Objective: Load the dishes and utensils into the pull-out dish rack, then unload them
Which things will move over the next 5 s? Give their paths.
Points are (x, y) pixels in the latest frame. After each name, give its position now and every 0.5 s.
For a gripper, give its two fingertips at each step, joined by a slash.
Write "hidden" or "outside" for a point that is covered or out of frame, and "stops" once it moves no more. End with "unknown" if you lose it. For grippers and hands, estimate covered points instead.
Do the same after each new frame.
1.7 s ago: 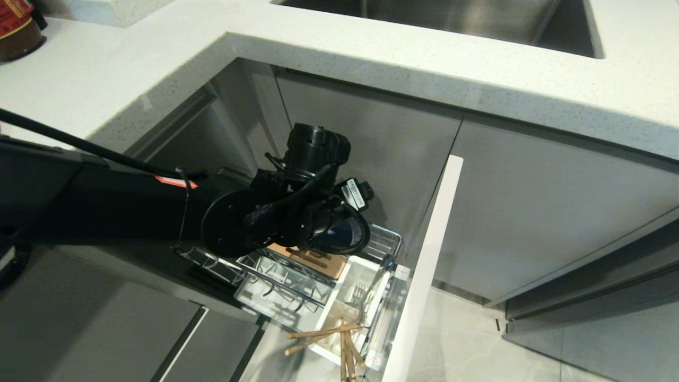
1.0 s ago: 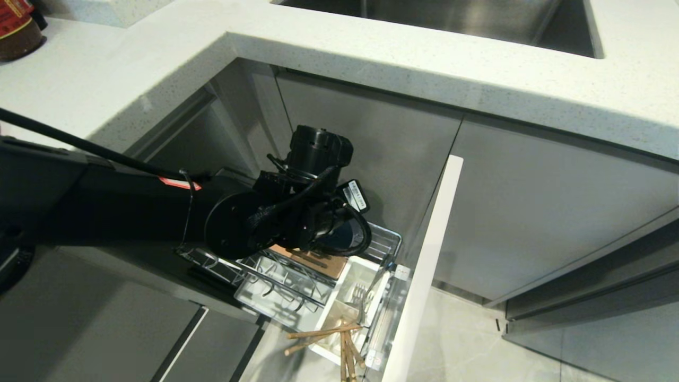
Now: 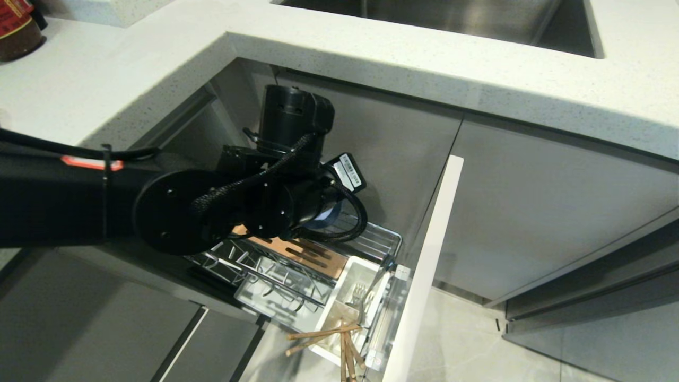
blue cup: (316, 206) (227, 117) (107, 45) (17, 19) hidden hidden hidden hidden hidden hidden hidden
robot's left gripper: (343, 184)/(344, 184) (288, 102)/(289, 101) outside outside outside outside outside outside outside stops

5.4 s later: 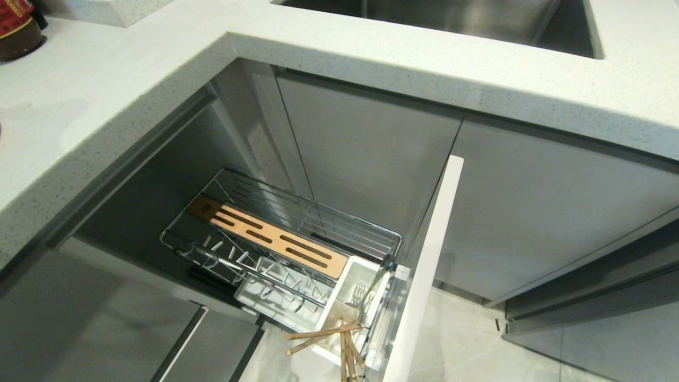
robot's left gripper: outside outside outside outside (123, 17)/(123, 15) (239, 156)/(241, 155) (313, 229)/(314, 228) (345, 256)/(362, 247) (355, 275)/(398, 253) (358, 281)/(405, 253) (361, 284)/(410, 254)

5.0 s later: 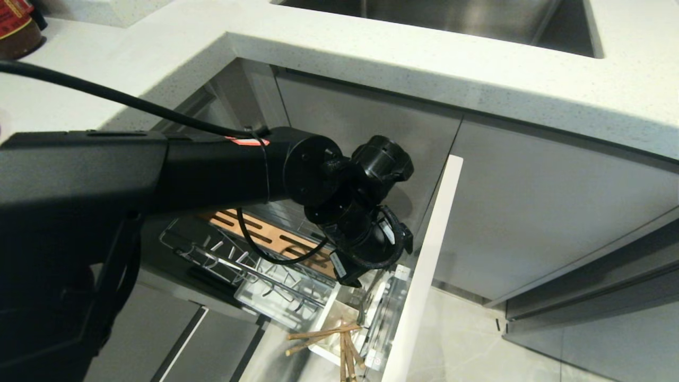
robot's left gripper: (361, 284)/(410, 254) (362, 288)/(412, 257) (365, 290)/(415, 259) (368, 288)/(411, 261) (388, 276)/(390, 275) (386, 269)/(386, 269) (373, 269)/(388, 260) (364, 282)/(402, 259) (358, 285)/(403, 257) (353, 291)/(403, 263) (351, 293)/(403, 264)

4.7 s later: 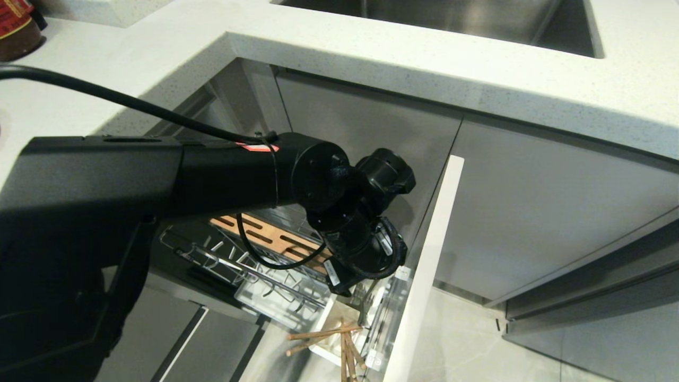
metal spoon: (371, 292) (371, 292) (371, 292) (365, 290) (354, 288) stops
robot's left gripper: (351, 294)/(402, 266) (350, 293)/(402, 264) (346, 291)/(398, 264) (351, 289)/(393, 267) (373, 279)/(373, 278) (372, 277)/(373, 277) (354, 261)/(357, 260) (338, 267)/(375, 253) (335, 273)/(384, 256) (324, 272)/(379, 249) (324, 266)/(384, 239)

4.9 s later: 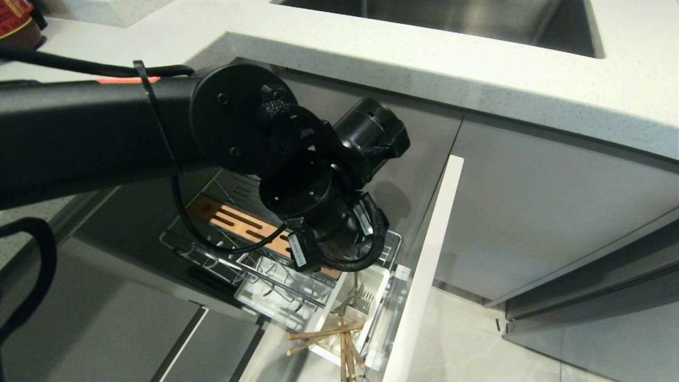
metal spoon: (351, 286) (351, 286) (351, 286) (351, 286) (351, 286) (351, 286) (352, 285) (351, 277) (349, 262) (357, 241) (343, 239)
robot's left gripper: (320, 267)/(381, 240) (330, 270)/(387, 251) (329, 264)/(386, 251) (330, 262)/(387, 250) (331, 264)/(387, 252) (333, 258)/(379, 248) (353, 253)/(360, 251) (352, 250)/(359, 248) (344, 226)/(353, 224) (334, 200)/(336, 199) (325, 197)/(326, 197)

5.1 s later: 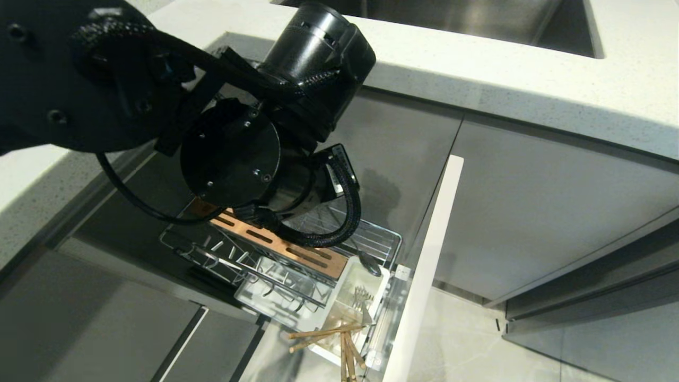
metal spoon: (338, 240) (321, 199) (234, 117) (142, 32) hidden hidden hidden hidden hidden hidden hidden
robot's left gripper: (322, 195)/(323, 195) (294, 161)/(295, 161) (189, 71)/(190, 70) outside outside stops

